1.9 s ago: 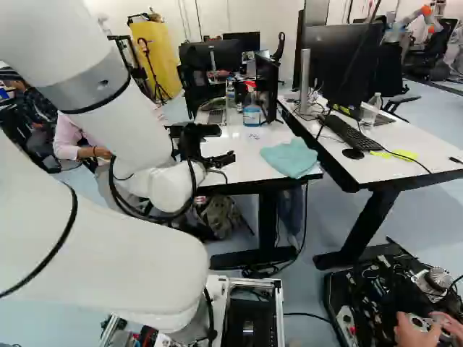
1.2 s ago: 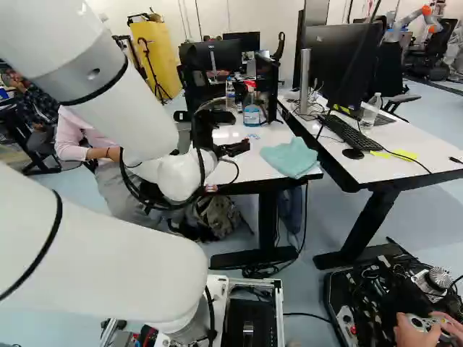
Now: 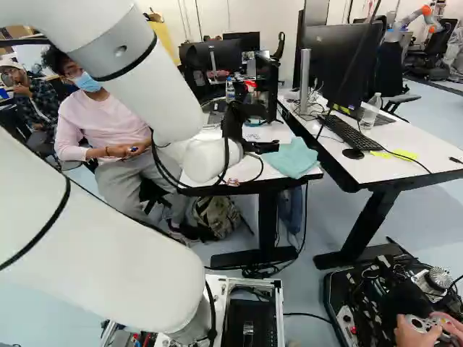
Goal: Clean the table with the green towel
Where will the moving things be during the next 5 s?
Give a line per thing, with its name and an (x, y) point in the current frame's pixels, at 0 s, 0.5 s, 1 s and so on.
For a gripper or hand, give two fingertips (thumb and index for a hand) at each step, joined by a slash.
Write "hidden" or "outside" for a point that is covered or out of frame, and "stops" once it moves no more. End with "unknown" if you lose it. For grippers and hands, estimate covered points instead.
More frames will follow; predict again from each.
green towel: (291, 158) (291, 158) (291, 158) (291, 158) (291, 158) (291, 158) (291, 158) (291, 156) (291, 154) (290, 153) (288, 145)
human hand on the left: (438, 327)/(401, 314) (438, 326)/(401, 314) (434, 325)/(401, 316) (433, 325)/(401, 316) (433, 325)/(401, 317) (435, 325)/(401, 317) (434, 326)/(401, 317) (433, 326)/(400, 317) (432, 326)/(400, 317) stops
robot's right gripper: (245, 144)/(277, 149) (257, 148)/(289, 155) (269, 151)/(301, 160) (274, 153)/(305, 162) (276, 154)/(306, 163) (277, 157)/(307, 166) (278, 158)/(308, 167) (280, 158)/(307, 166) (292, 162)/(296, 164) (292, 160)/(296, 161) (291, 149)/(294, 149)

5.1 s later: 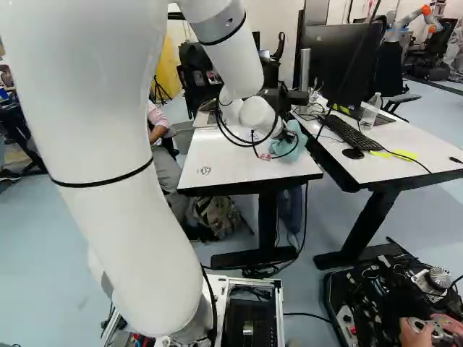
green towel: (288, 142) (281, 130) (272, 121) (264, 120) (261, 120) (260, 122) (259, 126) (258, 128) (258, 132) (258, 135) (258, 136)
human hand on the right: (443, 325)/(432, 315) (441, 322)/(428, 318) (439, 324)/(419, 320) (439, 324)/(420, 319) (439, 324)/(421, 318) stops
robot's right gripper: (290, 146)/(293, 147) (282, 134)/(285, 134) (273, 127)/(276, 128) (265, 124)/(268, 125) (262, 124)/(265, 125) (261, 127)/(264, 127) (261, 131)/(264, 131) (261, 133)/(264, 133) (261, 136)/(264, 136) (260, 140)/(263, 140) (259, 143)/(262, 143)

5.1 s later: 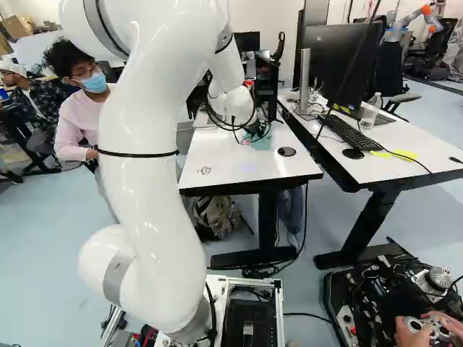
green towel: (258, 136) (259, 134) (258, 131) (250, 130) (245, 134) (245, 138) (253, 140) (254, 137) stops
human hand on the left: (429, 326)/(399, 317) (426, 324)/(399, 316) (424, 325)/(400, 315) (430, 328)/(401, 315) (435, 333)/(400, 315) (437, 332)/(400, 315) (438, 331)/(401, 316) (434, 329)/(401, 315) stops
robot's right gripper: (259, 143)/(262, 143) (262, 141)/(264, 141) (259, 137)/(262, 137) (250, 137)/(253, 137) (245, 140)/(247, 140) (245, 144)/(248, 144) (255, 145)/(258, 145) (264, 143)/(267, 144) (263, 139)/(265, 140) (254, 138)/(257, 138) (248, 141)/(250, 141)

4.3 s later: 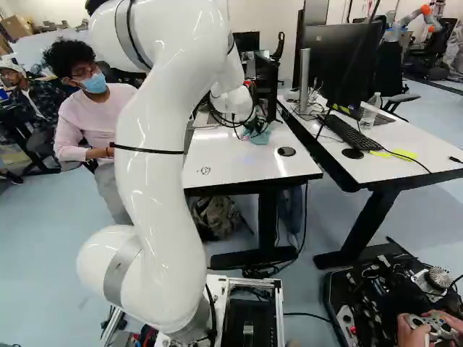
green towel: (256, 132) (255, 135) (255, 137) (253, 140) (250, 143) (247, 145) (245, 146) (245, 145) (245, 144) (253, 137) (258, 132)
robot's right gripper: (258, 138)/(261, 138) (250, 139)/(252, 139) (249, 143)/(252, 143) (258, 144)/(261, 144) (260, 142)/(263, 142) (253, 145)/(256, 145) (242, 151)/(246, 152) (241, 151)/(244, 151) (245, 147)/(248, 147) (254, 137)/(257, 137) (259, 134)/(262, 134)

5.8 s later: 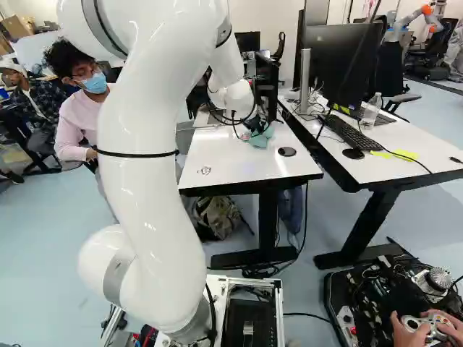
green towel: (258, 134) (258, 136) (258, 138) (261, 137) (261, 133) (254, 131) (248, 132) (247, 137) (254, 137) (261, 136) (260, 132)
human hand on the left: (426, 325)/(394, 312) (426, 325)/(395, 312) (428, 325)/(396, 312) (425, 322)/(400, 314) (422, 324)/(400, 314) (426, 327)/(401, 313) (433, 331)/(401, 313) (437, 331)/(400, 314) (432, 327)/(400, 313) (428, 322)/(400, 313) (427, 324)/(401, 312)
human hand on the right: (438, 325)/(422, 313) (438, 325)/(422, 313) (438, 324)/(422, 313) (440, 322)/(422, 314) (439, 318)/(422, 314) stops
robot's right gripper: (260, 139)/(262, 139) (259, 141)/(262, 142) (258, 144)/(261, 144) (263, 143)/(266, 143) (262, 138)/(265, 139) (255, 136)/(257, 137) (247, 138)/(250, 138) (247, 142)/(250, 143) (255, 144)/(257, 144) (263, 142)/(266, 143) (262, 138)/(265, 138)

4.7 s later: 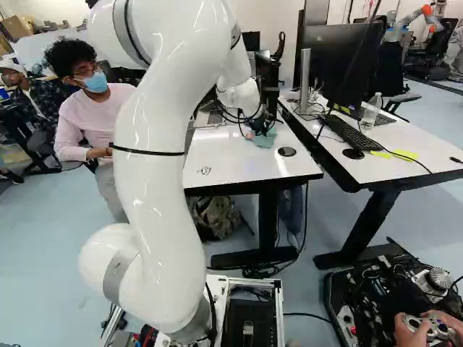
green towel: (263, 135) (258, 132) (251, 133) (249, 138) (248, 140) (246, 142) (245, 143) (243, 144) (236, 149) (231, 155) (229, 157)
human hand on the left: (427, 320)/(400, 313) (428, 326)/(402, 312) (435, 331)/(401, 313) (434, 330)/(397, 313) (435, 331)/(398, 312) (436, 333)/(399, 310) (436, 331)/(399, 309) (430, 327)/(398, 312) (429, 328)/(397, 313) (425, 325)/(395, 312) (423, 323)/(395, 312)
robot's right gripper: (263, 140)/(266, 141) (259, 137)/(262, 138) (251, 139)/(253, 139) (250, 143)/(253, 143) (250, 140)/(253, 141) (249, 142)/(252, 143) (247, 146)/(250, 146) (246, 145)/(249, 146) (237, 149)/(241, 150) (232, 157)/(236, 157) (231, 160)/(234, 161)

